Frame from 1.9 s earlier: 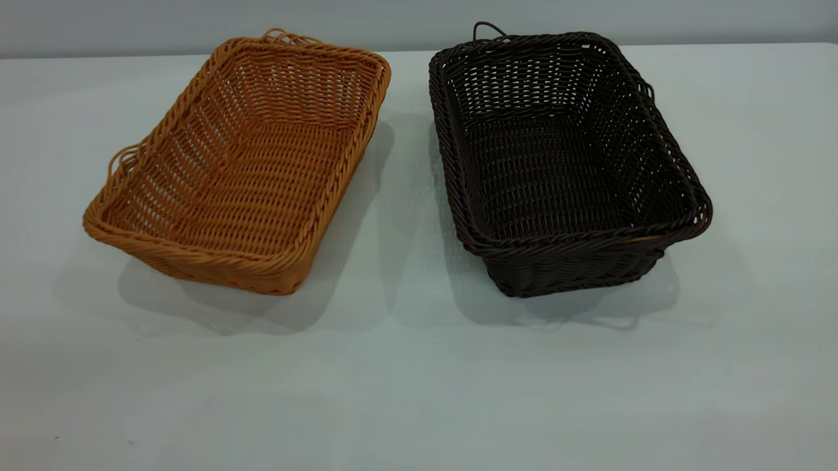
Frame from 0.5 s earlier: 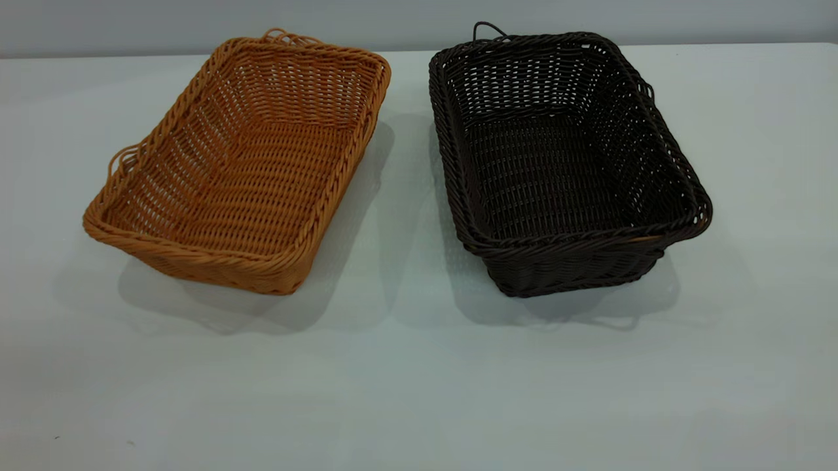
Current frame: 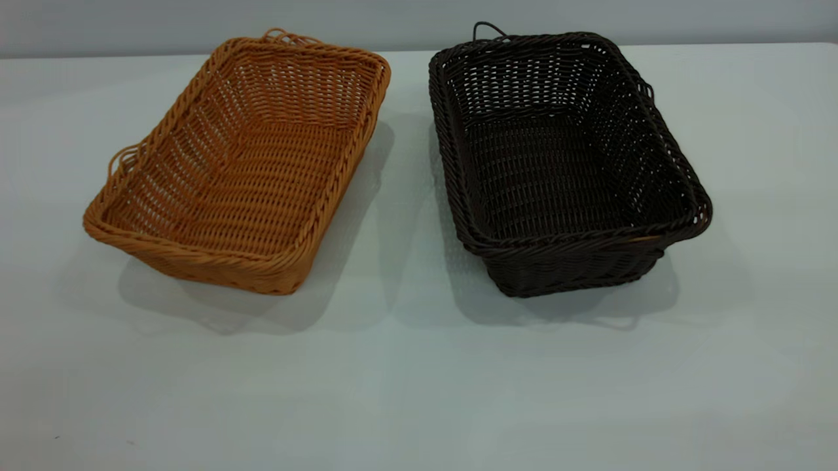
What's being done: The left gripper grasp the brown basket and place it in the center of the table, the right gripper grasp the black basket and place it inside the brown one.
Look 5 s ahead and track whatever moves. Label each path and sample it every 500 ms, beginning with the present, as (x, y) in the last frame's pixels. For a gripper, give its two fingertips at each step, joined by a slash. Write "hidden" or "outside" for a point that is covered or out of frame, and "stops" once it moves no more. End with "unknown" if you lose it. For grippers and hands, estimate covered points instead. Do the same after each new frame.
brown wicker basket: (242, 165) (242, 165) (242, 165) (242, 165) (242, 165) (242, 165) (245, 165) (249, 166) (280, 192) (314, 221) (357, 207)
black wicker basket: (564, 164) (564, 164) (564, 164) (564, 164) (564, 164) (564, 164) (569, 133) (579, 79) (576, 38) (566, 26) (575, 12)
robot's left gripper: outside outside outside outside outside (131, 103)/(179, 106) (180, 176)/(208, 179) (190, 168)/(196, 170) (254, 152)/(256, 158) (332, 163)/(330, 170) (359, 133)/(359, 157)
robot's right gripper: outside (680, 187)/(743, 212) (503, 208)/(547, 276) (530, 215)/(559, 275) (551, 249)/(575, 303) (543, 242)/(566, 296) (547, 252)/(561, 286) (560, 229)/(563, 238) (606, 74)/(610, 82) (635, 64)/(641, 72) (635, 37)/(640, 45)

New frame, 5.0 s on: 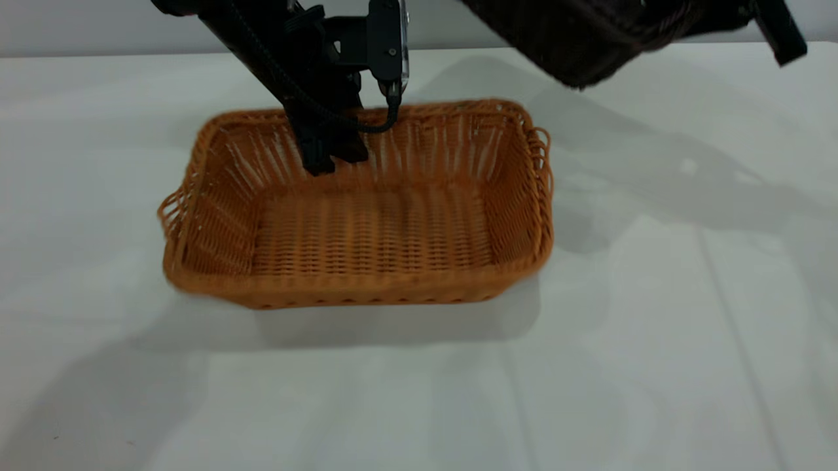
black wicker basket: (576, 10) (574, 7) (412, 73) (341, 149) (358, 167) stops
robot's left gripper: (360, 129)/(360, 157) (350, 45)/(344, 84) outside outside outside outside outside outside outside outside outside
robot's right gripper: (635, 29)/(641, 38) outside (520, 92)/(529, 97) (500, 184)/(508, 187) (490, 179)/(527, 190) (559, 0)/(621, 5) outside outside outside outside outside

